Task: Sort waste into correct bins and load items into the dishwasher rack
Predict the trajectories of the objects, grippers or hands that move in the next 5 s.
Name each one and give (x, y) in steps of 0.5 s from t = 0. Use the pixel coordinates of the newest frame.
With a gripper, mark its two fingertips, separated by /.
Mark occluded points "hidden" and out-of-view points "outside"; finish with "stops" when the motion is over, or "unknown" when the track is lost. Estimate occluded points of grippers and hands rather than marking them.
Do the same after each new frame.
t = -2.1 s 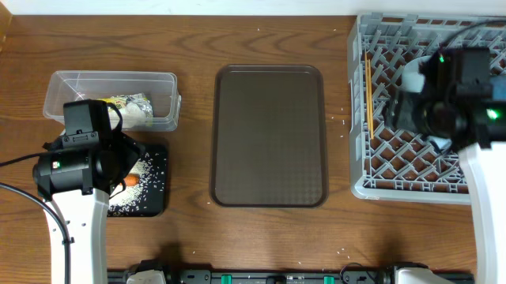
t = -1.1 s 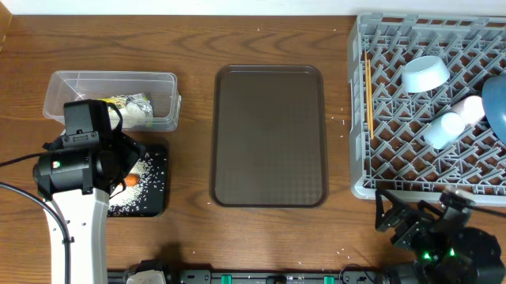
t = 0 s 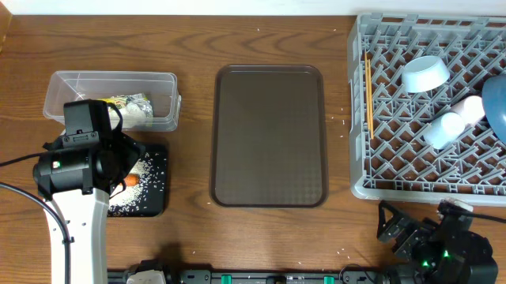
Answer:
robot's left gripper: (100, 187)/(128, 150) (100, 187)/(128, 150) (100, 187)/(128, 150) (100, 187)/(128, 150) (100, 187)/(128, 150) (100, 187)/(128, 150) (100, 187)/(128, 150) (100, 187)/(128, 150) (103, 198)/(129, 160) (130, 188)/(152, 159) (145, 187)/(172, 170)
robot's right gripper: (383, 204)/(421, 219) (382, 211)/(420, 226) (384, 213)/(422, 228) (375, 173)/(415, 176) (364, 161)/(403, 158) (361, 164)/(403, 158) stops

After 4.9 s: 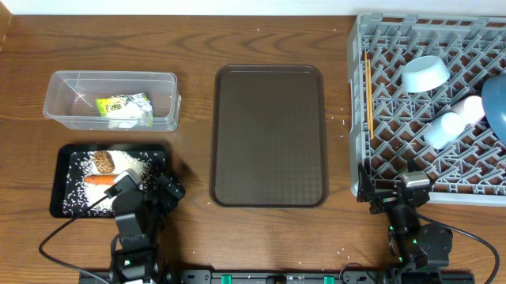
robot's left gripper: (145, 190)/(172, 171) (151, 173)/(185, 166) (146, 167)/(182, 162) (152, 160)/(191, 161) (144, 161)/(185, 161) (137, 162)/(178, 160) stops

